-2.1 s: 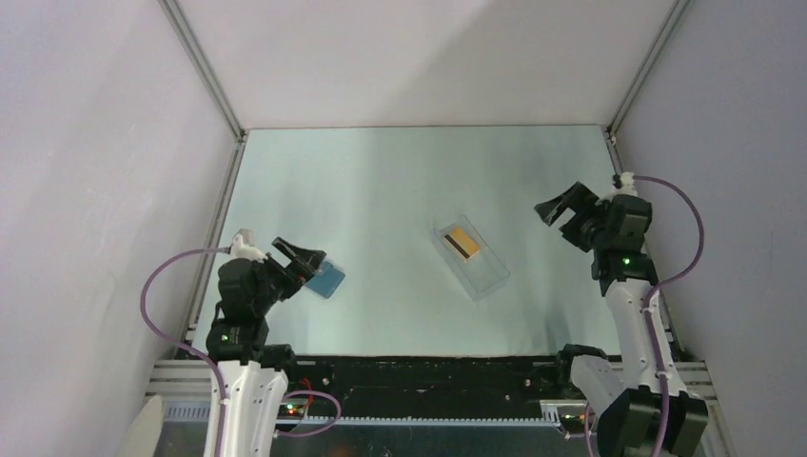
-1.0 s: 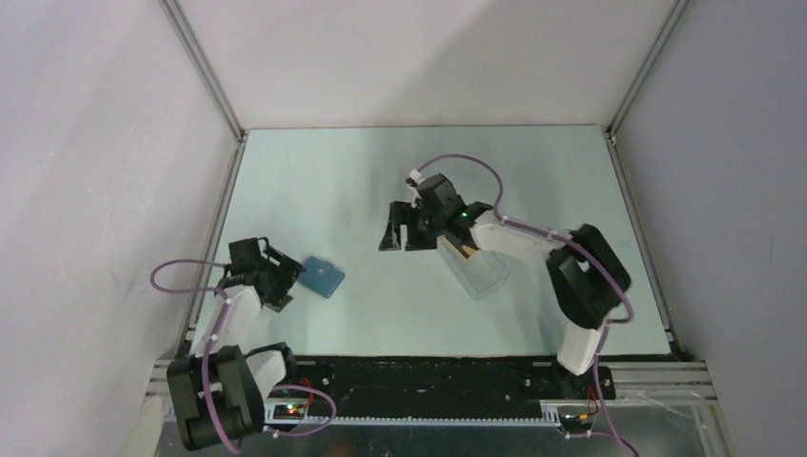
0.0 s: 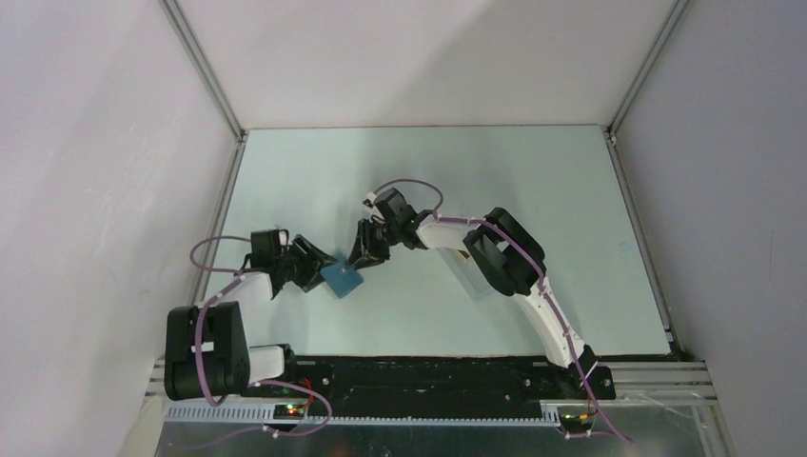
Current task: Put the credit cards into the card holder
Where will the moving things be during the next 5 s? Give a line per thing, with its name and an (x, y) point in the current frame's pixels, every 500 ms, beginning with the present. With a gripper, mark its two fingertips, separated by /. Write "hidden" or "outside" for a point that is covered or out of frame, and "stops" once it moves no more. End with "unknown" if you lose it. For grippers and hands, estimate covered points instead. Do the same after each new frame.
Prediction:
blue card holder: (340, 276) (345, 270) (360, 261) (381, 271) (382, 272) (380, 274) (382, 276) (388, 275) (392, 272) (396, 270) (399, 272)
robot's left gripper: (328, 275)/(337, 261) (335, 263)/(335, 263) (349, 253)/(349, 253) (370, 262)/(370, 262) (372, 262)/(372, 262) (373, 265)/(373, 265) (375, 267)/(375, 267) (375, 267)/(375, 267) (383, 258)/(383, 258) stops
robot's right gripper: (347, 266)/(352, 268) (355, 264)/(356, 264) (366, 243)/(394, 237) (395, 273)/(419, 263) (389, 282)/(413, 271) (386, 277)/(402, 269) (401, 265)/(403, 264) (436, 260)/(446, 258) (411, 268)/(440, 262) (404, 262)/(417, 260) (417, 260)/(417, 260)

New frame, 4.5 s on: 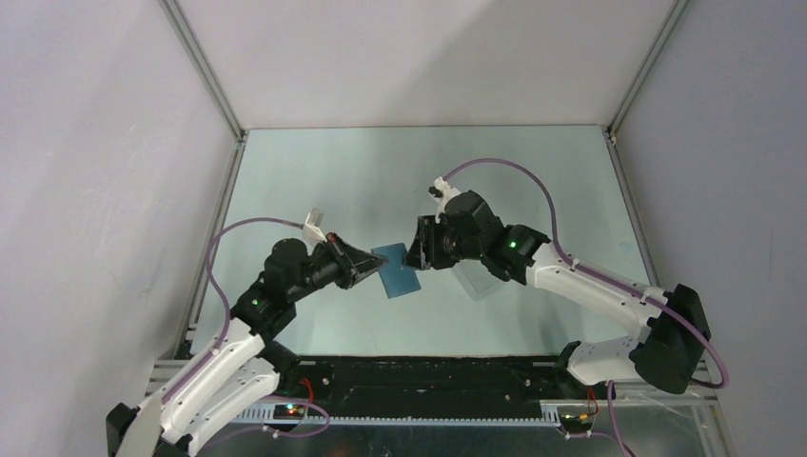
blue card holder: (396, 270) (400, 272) (406, 285) (414, 302) (421, 315) (428, 322) (432, 302) (432, 288) (434, 274) stops
robot's left gripper: (386, 260)/(386, 260) (386, 259)/(386, 259) (367, 262)/(385, 258) (377, 253)/(393, 284) (415, 281)/(414, 323) (423, 303)/(423, 303) (419, 278)/(419, 278) (421, 273)/(421, 275) (388, 256)/(402, 280) (395, 261)/(410, 279) (394, 260)/(409, 274)
robot's right gripper: (405, 261)/(416, 259) (417, 260)/(417, 260) (424, 259)/(424, 259) (427, 284)/(427, 284) (428, 294)/(428, 294) (427, 290)/(431, 283) (444, 287)/(454, 264) (428, 284)/(429, 281) (436, 260)/(436, 260) stops

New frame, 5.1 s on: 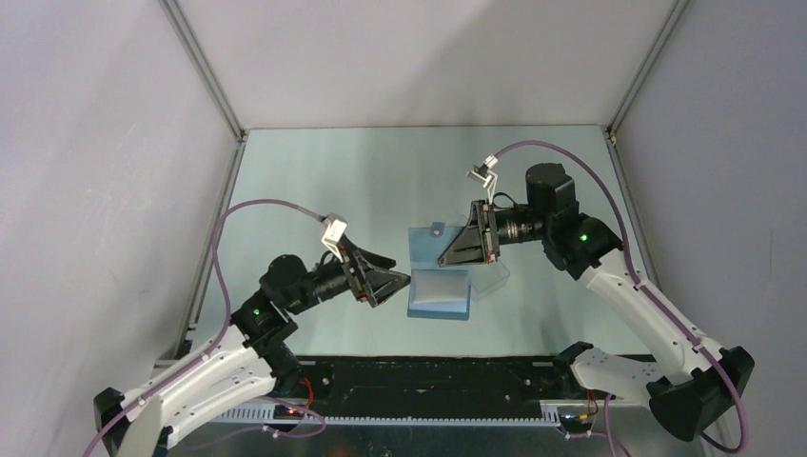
robot's left gripper: (396, 261)/(411, 275) (393, 260)/(406, 275) (399, 262)/(412, 276) (395, 262)/(408, 277) (401, 265)/(413, 279) (399, 266)/(410, 279) (403, 266)/(414, 278) (406, 263)/(416, 278) (412, 260)/(418, 271) (423, 265)/(423, 265) (414, 264)/(414, 264)
robot's right gripper: (439, 260)/(439, 260) (440, 259)/(440, 259) (440, 260)/(440, 260) (440, 261)/(440, 261) (439, 258)/(439, 258) (441, 255)/(441, 255) (441, 255)/(441, 255) (438, 258)/(438, 258) (434, 266)/(434, 266) (433, 261)/(435, 259) (455, 250)/(465, 246)

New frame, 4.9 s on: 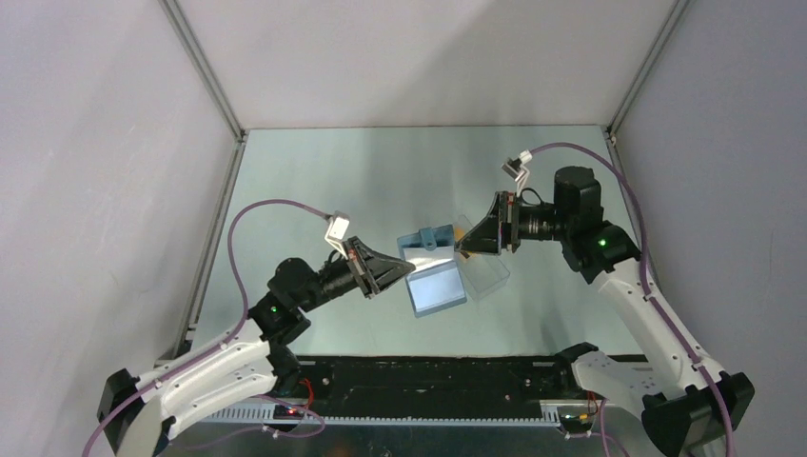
blue card holder: (432, 271) (436, 274) (437, 257) (437, 250) (437, 246) (436, 244) (434, 247) (428, 245) (420, 248) (397, 257) (403, 266)
robot's left gripper: (414, 264)/(414, 264) (417, 265)/(418, 265) (413, 259)/(420, 272) (431, 278)/(431, 278) (425, 278)/(425, 278) (429, 263)/(429, 263) (426, 261)/(426, 261) (418, 270)/(418, 270) (416, 277)/(416, 277) (389, 282)/(389, 282) (398, 292)/(398, 292)
robot's right gripper: (455, 246)/(465, 242) (432, 266)/(434, 263) (435, 244)/(435, 244) (436, 234)/(436, 234) (432, 237)/(432, 237) (433, 248)/(433, 248) (432, 260)/(432, 260) (442, 236)/(445, 238) (437, 229)/(450, 240) (449, 237)/(469, 248) (459, 254)/(485, 261)

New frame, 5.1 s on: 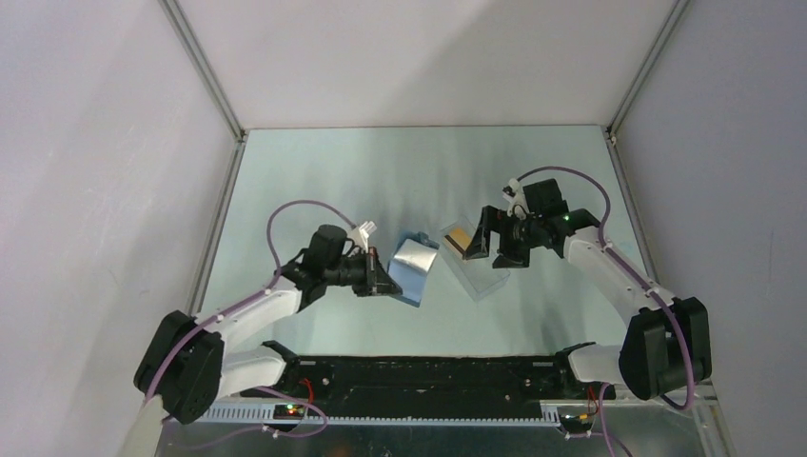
blue card holder: (412, 269) (424, 292) (427, 309) (430, 327) (422, 331) stops
clear plastic tray: (470, 256) (470, 256) (470, 256) (470, 256) (470, 256) (470, 256) (470, 257) (470, 258) (462, 252) (450, 242) (446, 239)
gold credit cards with black stripe: (462, 244) (462, 244) (462, 244) (462, 244) (462, 244) (462, 244) (462, 244) (462, 246) (447, 248) (430, 246) (426, 244)
robot's left gripper: (401, 291)/(401, 291) (411, 320)/(411, 320) (411, 336)/(411, 336) (397, 328)/(409, 340) (385, 273)/(406, 298) (378, 282)/(407, 292) (382, 288)/(402, 282) (385, 286)/(405, 279) (386, 288)/(406, 281) (381, 294)/(403, 288) (372, 298)/(395, 290)
robot's right gripper: (465, 256)/(492, 264) (480, 259)/(509, 268) (483, 262)/(512, 269) (483, 263)/(512, 270) (481, 269)/(512, 275) (464, 293)/(495, 291) (464, 296)/(495, 297) (483, 283)/(507, 291) (494, 265)/(496, 265) (480, 233)/(489, 233) (458, 229)/(482, 227)

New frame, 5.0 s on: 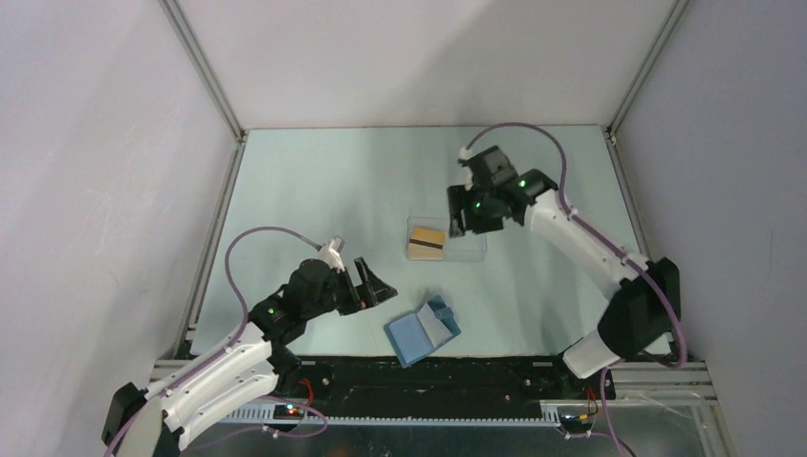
blue card holder: (422, 331) (422, 331) (422, 331) (433, 329) (443, 326) (453, 324) stops
robot's left gripper: (371, 298)/(394, 290) (367, 302)/(391, 294) (367, 302)/(391, 294) (366, 303)/(391, 294) (367, 303)/(391, 293) (359, 288)/(384, 276) (361, 279)/(386, 264) (385, 241)/(409, 229) (395, 230)/(410, 224) (397, 239)/(409, 234) (406, 241)/(408, 240)
robot's right gripper: (452, 234)/(474, 231) (423, 307)/(449, 294) (434, 312)/(445, 308) (453, 308)/(453, 308) (476, 307)/(476, 307) (475, 295)/(498, 295) (469, 269)/(496, 270) (450, 220)/(467, 223) (446, 223)/(457, 226) (443, 238)/(452, 240) (442, 236)/(449, 237)

